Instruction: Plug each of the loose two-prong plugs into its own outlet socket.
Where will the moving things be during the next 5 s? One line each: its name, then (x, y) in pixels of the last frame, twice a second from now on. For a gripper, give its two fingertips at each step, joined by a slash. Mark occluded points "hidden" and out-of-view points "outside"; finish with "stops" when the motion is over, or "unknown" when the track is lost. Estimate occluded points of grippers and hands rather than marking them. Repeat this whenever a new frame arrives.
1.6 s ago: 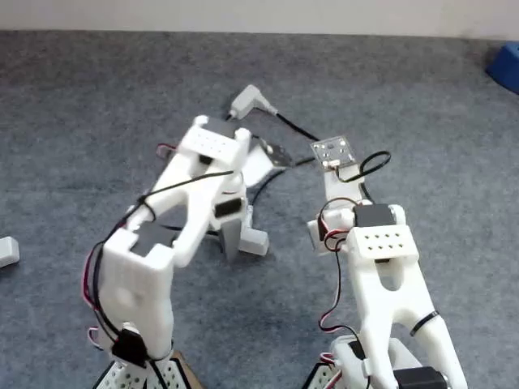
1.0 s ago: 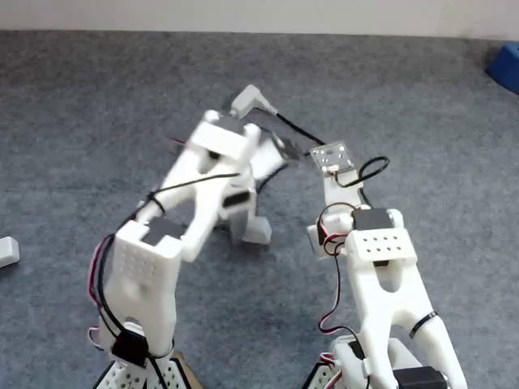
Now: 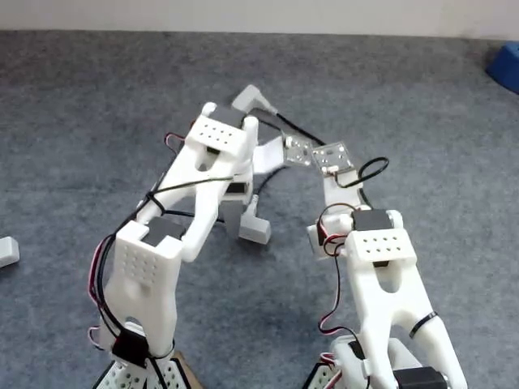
white socket with plug inserted and black cords: (252, 227) hidden hidden (233, 136) stops
left gripper: (233, 238)/(236, 220) (237, 184)/(235, 169) (241, 129)/(234, 119) (201, 113)/(173, 108) (78, 162)/(41, 156) outside outside outside outside (81, 155)/(66, 154) (151, 245)/(142, 233)
right gripper: (325, 242)/(337, 241) (325, 242)/(337, 241) (325, 242)/(337, 241) (320, 248)/(331, 246) (317, 250)/(328, 248) (316, 250)/(328, 248) (316, 250)/(328, 248) (310, 254)/(322, 251) (309, 255)/(320, 252) (337, 251)/(349, 250) (357, 248)/(368, 248)

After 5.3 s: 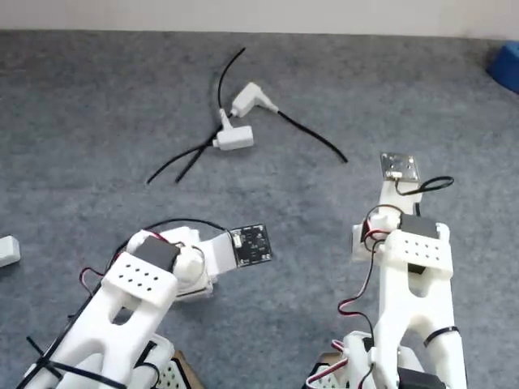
empty white outlet socket with black cord: (190, 288) (191, 276) (189, 268) (187, 263) (188, 259) (183, 248) (180, 239) (179, 237) (177, 233) (173, 225) (164, 218)
left gripper: (193, 300)/(187, 280) (195, 289)/(188, 269) (187, 292)/(176, 259) (183, 291)/(169, 253) (185, 279)/(172, 251) (182, 256)/(170, 237) (174, 234)/(159, 217) (179, 233)/(163, 216) (182, 240)/(167, 220) (177, 236)/(162, 217) (170, 211)/(149, 194)
right gripper: (368, 246)/(379, 246) (363, 243)/(375, 244) (362, 243)/(374, 244) (362, 243)/(373, 244) (361, 245)/(373, 245) (361, 246)/(372, 246) (358, 246)/(369, 246) stops

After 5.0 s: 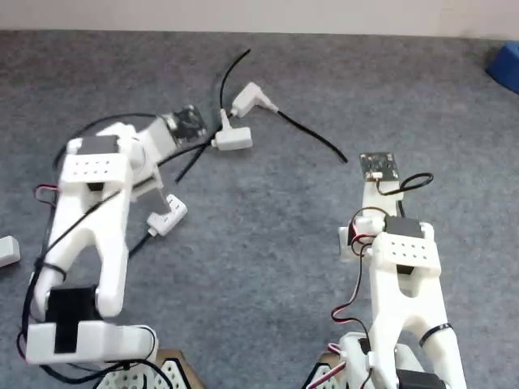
empty white outlet socket with black cord: (164, 218) (164, 218) (164, 218) (164, 216) (176, 218) (213, 245) (236, 267) stops
left gripper: (170, 211)/(149, 194) (173, 219)/(144, 196) (174, 235)/(146, 206) (174, 239)/(154, 211) (180, 236)/(174, 215) (212, 260)/(215, 238) (236, 287)/(242, 259) (227, 282)/(229, 246) (139, 228)/(122, 206) (30, 195)/(1, 193) (19, 208)/(0, 212)

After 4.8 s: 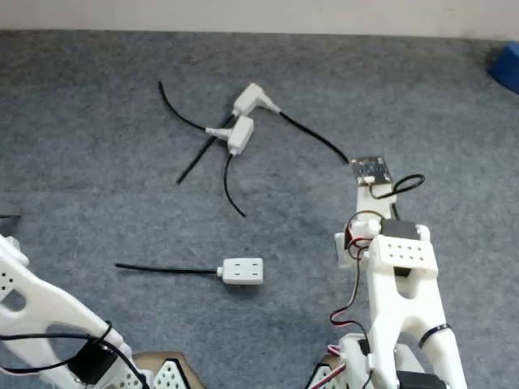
white two-prong plug with black cord: hidden hidden hidden hidden hidden hidden hidden (294, 228) (297, 239) (300, 251) (302, 258)
left gripper: (19, 212)/(0, 215) (17, 202)/(0, 207) (16, 198)/(0, 203) (14, 193)/(1, 197) (14, 181)/(4, 184) (36, 177)/(24, 178) (195, 210)/(191, 204) (305, 229)/(305, 218) (218, 190)/(213, 183) (130, 151)/(120, 148) (78, 127)/(65, 126)
right gripper: (352, 250)/(363, 250) (352, 250)/(363, 250) (352, 250)/(363, 250) (352, 250)/(363, 250) (350, 250)/(361, 250) (345, 254)/(356, 254) (371, 256)/(382, 258) (386, 255)/(398, 260) (356, 244)/(375, 255) (326, 233)/(351, 250) (311, 229)/(340, 248)

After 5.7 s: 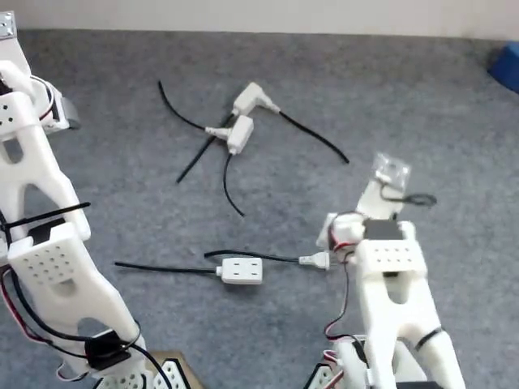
white two-prong plug with black cord: (302, 259) (302, 259) (302, 259) (302, 257) (301, 247) (303, 244) stops
left gripper: (79, 125)/(66, 125) (89, 140)/(76, 139) (86, 133)/(73, 132) (84, 130)/(71, 130) (82, 131)/(69, 130) (81, 131)/(68, 130) stops
right gripper: (326, 237)/(347, 252) (292, 243)/(311, 261) (304, 242)/(319, 266) (310, 245)/(321, 267) (313, 240)/(321, 258) (315, 238)/(322, 254) (315, 237)/(323, 253) stops

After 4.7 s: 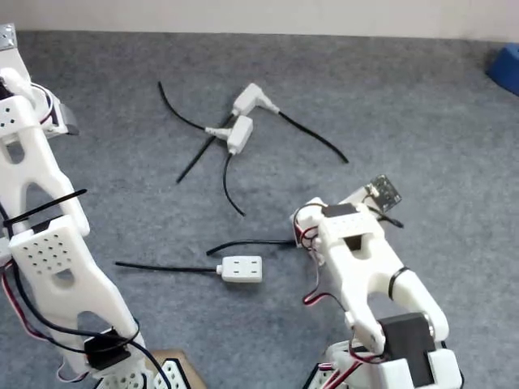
empty white outlet socket with black cord: (237, 269) (237, 270) (233, 287) (225, 318) (225, 318) (225, 318) (225, 318) hidden (225, 318) (225, 318) (229, 303)
white two-prong plug with black cord: (303, 243) (305, 246) (308, 236) (314, 199) (304, 209) (318, 245) (338, 259) (347, 260) (370, 253) (378, 244) (366, 242)
left gripper: (78, 133)/(65, 132) (77, 133)/(64, 132) (79, 136)/(66, 135) (81, 142)/(68, 141) (123, 179)/(111, 174) (158, 264)/(146, 252) (176, 312)/(165, 291) (191, 336)/(190, 303) (207, 340)/(214, 294) (217, 334)/(223, 278) (223, 316)/(220, 252)
right gripper: (314, 235)/(323, 250) (315, 235)/(324, 250) (312, 225)/(323, 235) (305, 192)/(319, 189) (292, 203)/(305, 195) (306, 237)/(319, 231) (328, 249)/(342, 245) (339, 249)/(352, 247) (365, 241)/(379, 242) (373, 232)/(387, 234) (359, 229)/(373, 230)

